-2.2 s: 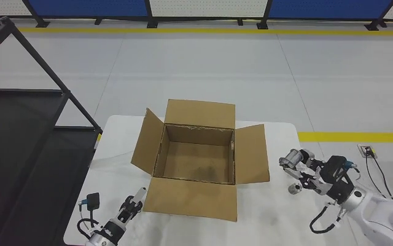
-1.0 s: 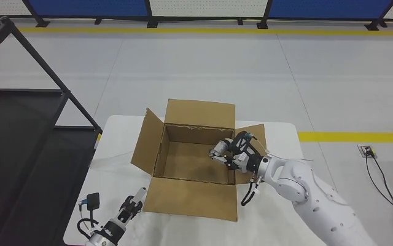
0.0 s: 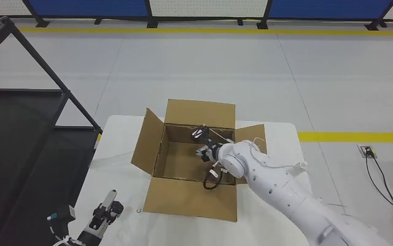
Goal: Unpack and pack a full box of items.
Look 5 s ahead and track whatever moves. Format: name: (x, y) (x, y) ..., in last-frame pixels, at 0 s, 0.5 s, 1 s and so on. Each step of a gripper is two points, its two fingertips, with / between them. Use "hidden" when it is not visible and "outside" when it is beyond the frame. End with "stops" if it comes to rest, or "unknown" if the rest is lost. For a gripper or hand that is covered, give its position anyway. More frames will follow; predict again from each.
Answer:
robot's left gripper: (116, 204)/(113, 191) (118, 205)/(115, 192) (118, 204)/(116, 191) (120, 203)/(118, 191) (123, 202)/(122, 189) (127, 201)/(128, 189) (131, 200)/(133, 188) (131, 200)/(134, 188) (133, 205)/(134, 191) stops
robot's right gripper: (198, 155)/(209, 145) (198, 156)/(209, 148) (196, 155)/(208, 146) (191, 156)/(211, 142) (186, 156)/(207, 136) (183, 158)/(201, 131) (218, 155)/(249, 130) (215, 156)/(246, 131) (283, 177)/(323, 158) (289, 196)/(322, 183) (288, 191)/(309, 183)

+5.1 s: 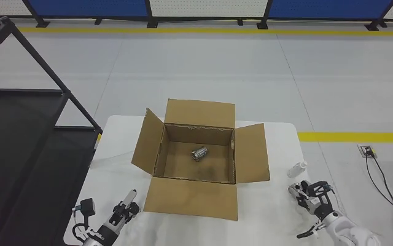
short metal cylinder: (295, 189) (302, 177) (255, 162) (209, 154) (205, 155) (207, 156) (206, 158) (206, 158) hidden (207, 159) (207, 159)
robot's right gripper: (288, 190)/(304, 183) (296, 175)/(302, 172) (262, 157)/(270, 151) (202, 154)/(207, 148) (203, 155)/(208, 149) (204, 155)/(209, 151) (200, 162)/(209, 153) (194, 164)/(213, 143) (190, 163)/(213, 136) (260, 142)/(301, 133) (291, 161)/(330, 165)

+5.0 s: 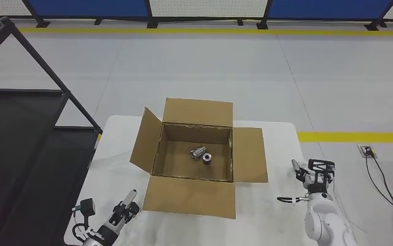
small white bottle: (297, 169) (296, 167) (285, 152) (257, 131) hidden hidden hidden (179, 156) stops
robot's right gripper: (291, 161)/(330, 165) (285, 163)/(310, 164) (286, 142)/(294, 142) (233, 126)/(241, 122) (184, 140)/(189, 136) (182, 140)/(187, 136) (170, 152)/(174, 146) (170, 155)/(177, 145) (165, 159)/(183, 137) (164, 158)/(190, 129) (166, 161)/(192, 130)

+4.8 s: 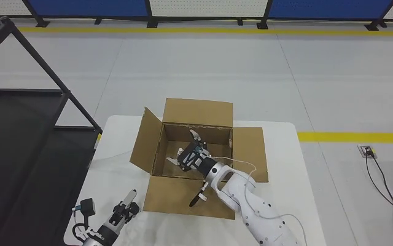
cardboard box: (195, 158) (195, 158) (196, 158) (198, 158) (198, 158) (198, 158) (192, 156) (183, 153) (179, 151) stops
long metal cylinder: hidden (198, 153) (198, 153) (198, 153) (198, 153) (198, 153) (191, 149) (180, 144) (177, 145) (179, 149) (179, 149)
short metal cylinder: hidden hidden hidden (207, 159) (207, 159) (207, 159) (201, 157) (190, 154) (186, 153) stops
small white bottle: (181, 156) (181, 156) (181, 156) (181, 156) hidden hidden hidden (161, 153) stops
robot's left gripper: (133, 205)/(134, 191) (127, 191)/(126, 179) (123, 168)/(133, 159) (141, 163)/(156, 156) (159, 169)/(176, 161) (161, 171)/(179, 162) (160, 172)/(178, 164) (158, 172)/(175, 163) (153, 170)/(169, 161) (134, 171)/(142, 163) (127, 178)/(132, 169)
robot's right gripper: (166, 161)/(192, 130) (171, 159)/(198, 128) (220, 164)/(249, 137) (237, 174)/(260, 146) (266, 165)/(280, 153) (254, 162)/(267, 155) (243, 160)/(253, 147) (222, 155)/(233, 142) (222, 155)/(233, 142) (227, 142)/(246, 137) (229, 140)/(248, 138)

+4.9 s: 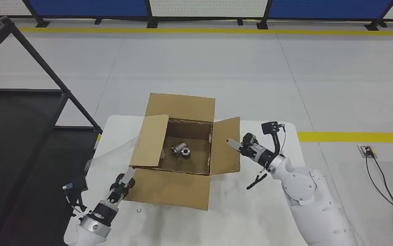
cardboard box: (179, 151) (179, 151) (185, 153) (192, 156) (197, 159) (196, 161) (192, 161) (192, 161) (192, 161) (198, 162) (200, 163)
long metal cylinder: (179, 149) (179, 149) (184, 150) (192, 152) (196, 155) (198, 156) (197, 156) (197, 156) (197, 156) (201, 158) (203, 158)
short metal cylinder: (186, 153) (186, 153) (190, 154) (199, 157) (204, 160) (205, 161) (205, 161) (205, 161) (205, 161) (208, 162) (209, 162)
small white bottle: (161, 153) (161, 153) (165, 154) (172, 156) hidden hidden hidden hidden hidden hidden hidden
robot's left gripper: (127, 177)/(133, 168) (126, 180)/(130, 170) (126, 180)/(130, 171) (131, 179)/(135, 170) (135, 179)/(141, 171) (136, 181)/(143, 171) (132, 180)/(137, 169) (129, 178)/(132, 161) (144, 172)/(149, 156) (152, 176)/(160, 163) (149, 177)/(155, 165)
robot's right gripper: (227, 142)/(246, 138) (229, 138)/(240, 140) (239, 138)/(239, 138) (249, 142)/(249, 142) (257, 144)/(257, 144) (237, 145)/(252, 146) (218, 141)/(231, 141) (205, 144)/(219, 145) (208, 147)/(221, 147) (210, 149)/(222, 149) (211, 150)/(223, 150)

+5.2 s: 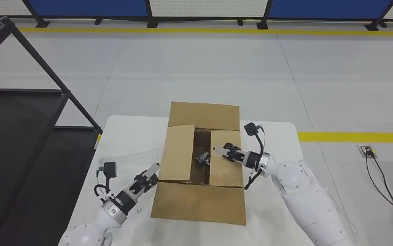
cardboard box: (200, 163) (202, 165) (201, 166) (201, 166) (201, 166) (201, 163) (202, 159) (203, 154) (204, 156) (205, 160) (205, 164)
robot's left gripper: (153, 175)/(157, 164) (173, 167)/(186, 155) (178, 169)/(192, 156) (158, 167)/(167, 155) (140, 187)/(146, 176) (147, 193)/(154, 182) (154, 211)/(161, 203) (159, 196)/(165, 191) (160, 175)/(171, 168) (166, 167)/(182, 159) (171, 167)/(191, 159)
robot's right gripper: (214, 150)/(225, 149) (220, 156)/(229, 154) (224, 155)/(230, 152) (222, 142)/(233, 141) (240, 128)/(249, 128) (246, 112)/(255, 121) (238, 113)/(246, 124) (247, 108)/(249, 118) (248, 107)/(247, 111) (236, 124)/(240, 123) (229, 123)/(239, 129)

